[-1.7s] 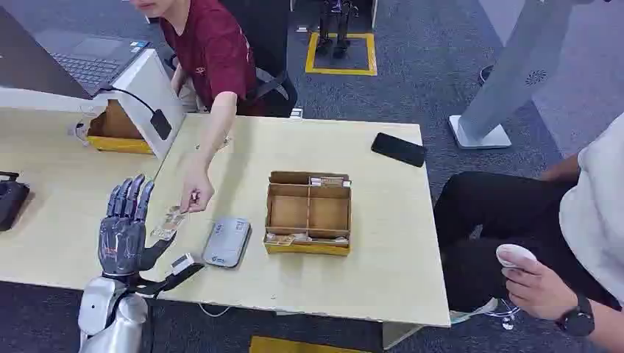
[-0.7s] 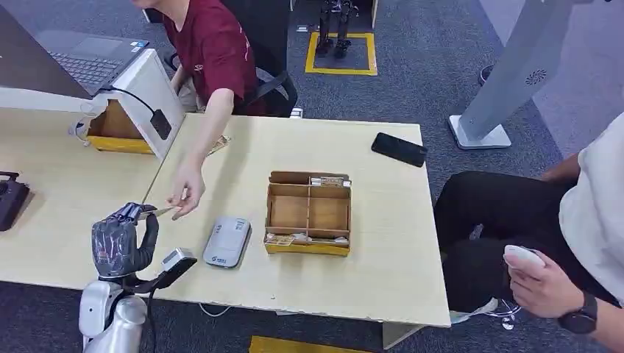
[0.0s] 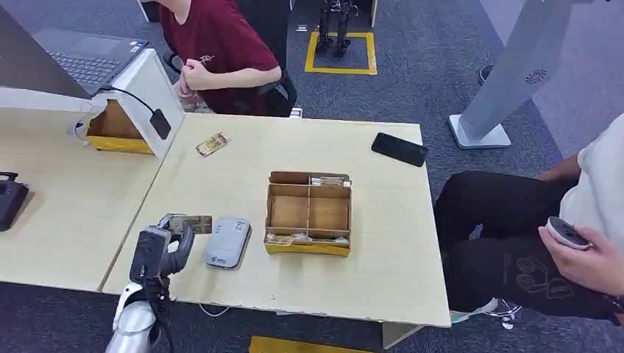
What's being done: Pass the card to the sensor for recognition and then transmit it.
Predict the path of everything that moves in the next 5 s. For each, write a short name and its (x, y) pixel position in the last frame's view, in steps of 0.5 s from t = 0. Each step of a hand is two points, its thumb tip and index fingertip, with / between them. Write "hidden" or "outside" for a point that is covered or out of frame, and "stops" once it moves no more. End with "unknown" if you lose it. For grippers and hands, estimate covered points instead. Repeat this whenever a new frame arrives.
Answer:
gold printed card: (190, 224) (193, 224) (197, 225) (202, 228) (204, 229) (211, 235) (216, 239) (217, 239) (217, 238) (220, 239) (174, 208)
round white and grey device: (567, 234) (543, 238) (523, 241) (523, 239) (521, 236) (516, 236) (511, 237) (507, 241) (509, 241) (527, 241) (515, 245)
robot hand: (188, 226)/(181, 216) (192, 225)/(185, 217) (196, 225)/(188, 218) (201, 229)/(192, 222) (203, 229)/(194, 223) (208, 235)/(200, 228) (212, 239)/(204, 231) (213, 238)/(204, 228) (215, 237)/(205, 227) (216, 239)/(208, 230) (171, 212)/(159, 208)
right hand of person in red (image right): (187, 61)/(184, 69) (187, 68)/(190, 78) (188, 72)/(193, 83) (191, 60)/(191, 72) (189, 52)/(188, 64) (189, 51)/(188, 63) (189, 52)/(188, 64) (191, 58)/(189, 67) (195, 56)/(194, 66) (200, 70)/(198, 77) (196, 60)/(196, 69)
left hand of person in red (image left): (189, 90)/(190, 97) (195, 89)/(197, 96) (198, 85)/(200, 93) (191, 74)/(193, 82) (193, 74)/(195, 83) (192, 75)/(195, 83) (193, 75)/(195, 84) (196, 77)/(199, 86) (199, 74)/(202, 82) (205, 72)/(206, 81) (199, 79)/(199, 87)
human hand with wristwatch: (577, 229)/(539, 228) (548, 230)/(517, 235) (526, 230)/(499, 240) (526, 228)/(499, 238) (523, 226)/(497, 234) (518, 227)/(494, 236) (513, 228)/(489, 238) (508, 231)/(486, 242) (511, 231)/(487, 242) (531, 234)/(502, 240) (517, 235)/(488, 243)

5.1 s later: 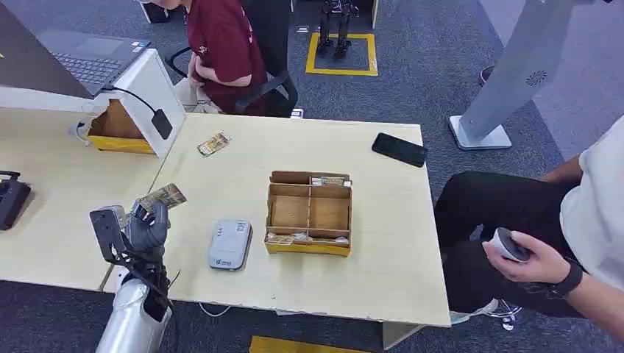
gold printed card: (162, 200) (150, 171) (142, 153) (179, 144) (206, 144) (211, 146) (213, 145) (215, 143) stops
round white and grey device: (511, 246) (489, 233) (474, 225) (531, 219) hidden hidden (557, 214) (549, 213) (541, 213) (527, 217) (521, 219)
robot hand: (160, 205)/(147, 202) (148, 176)/(137, 175) (143, 159)/(134, 157) (171, 164)/(154, 160) (213, 224)/(182, 185) (239, 284)/(224, 233) (252, 301)/(260, 260) (264, 292)/(272, 248) (275, 282)/(285, 236) (281, 287)/(293, 242) (276, 283)/(283, 236)
right hand of person in red (image right): (195, 57)/(195, 66) (184, 105)/(190, 112) (169, 141)/(175, 150) (178, 142)/(182, 151) (203, 142)/(209, 148) (212, 142)/(218, 148) (212, 139)/(217, 146) stops
left hand of person in red (image left): (197, 80)/(197, 88) (197, 89)/(195, 98) (196, 94)/(192, 102) (197, 96)/(194, 105) (198, 99)/(198, 109) (199, 98)/(198, 108) (201, 98)/(200, 108) stops
human hand with wristwatch: (512, 234)/(484, 244) (487, 221)/(463, 231) (471, 213)/(449, 225) (534, 209)/(505, 213) (603, 213)/(586, 223) (586, 212)/(582, 230) (546, 206)/(545, 224) (537, 205)/(536, 223) (528, 205)/(527, 222) (512, 211)/(515, 227) (506, 213)/(509, 229)

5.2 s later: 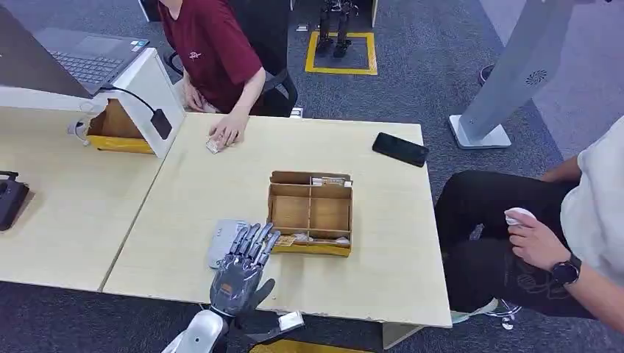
gold printed card: (280, 239) (280, 239) (280, 239) (280, 239) (280, 239) (280, 239) (279, 239) (273, 241) (267, 242) (267, 244) (251, 208)
round white and grey device: (521, 218) (511, 215) (507, 215) (506, 215) (505, 214) (503, 214) (502, 215) (503, 218) (504, 220) (577, 184) (550, 184)
robot hand: (272, 281)/(278, 233) (274, 275)/(278, 227) (271, 264)/(279, 217) (272, 266)/(284, 221) (274, 271)/(289, 227) (273, 270)/(286, 226) (271, 263)/(280, 222) (267, 257)/(274, 233) (262, 251)/(267, 243) (262, 252)/(267, 244) (237, 210)/(242, 203)
human hand with wristwatch: (506, 213)/(508, 228) (498, 208)/(500, 224) (493, 208)/(496, 224) (492, 209)/(495, 225) (491, 208)/(494, 225) (489, 208)/(491, 224) (489, 211)/(491, 226) (490, 215)/(491, 228) (491, 219)/(492, 231) (563, 180)/(555, 196) (535, 182)/(529, 198)

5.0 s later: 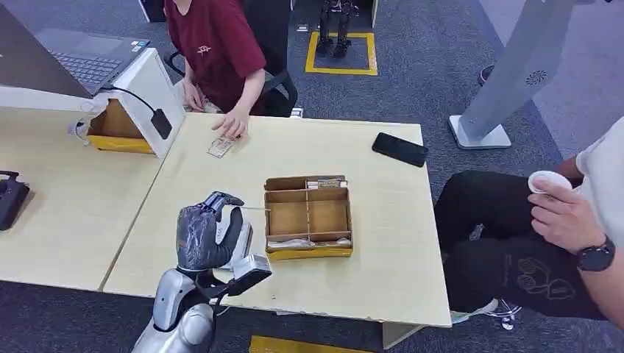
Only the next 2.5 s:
gold printed card: (251, 208) (225, 190) (206, 174) (211, 168) (216, 161) (220, 156)
round white and grey device: (550, 184) (521, 195) (499, 211) (505, 254) (512, 297) (517, 332)
robot hand: (237, 210)/(242, 203) (218, 193)/(220, 180) (202, 180)/(200, 159) (200, 179)/(186, 149) (197, 178)/(172, 139) (195, 177)/(161, 132)
right hand of person in red (image right): (213, 129)/(223, 136) (197, 139)/(225, 150) (186, 148)/(227, 163) (197, 150)/(228, 166) (208, 152)/(229, 170) (216, 153)/(229, 173)
left hand of person in red (image left): (203, 100)/(204, 110) (202, 100)/(201, 110) (197, 94)/(195, 103) (178, 66)/(173, 73) (159, 39)/(151, 42) (144, 17)/(134, 18)
human hand with wristwatch: (535, 182)/(529, 198) (505, 194)/(503, 208) (483, 210)/(483, 224) (493, 247)/(491, 267) (503, 284)/(500, 310) (511, 313)/(506, 344)

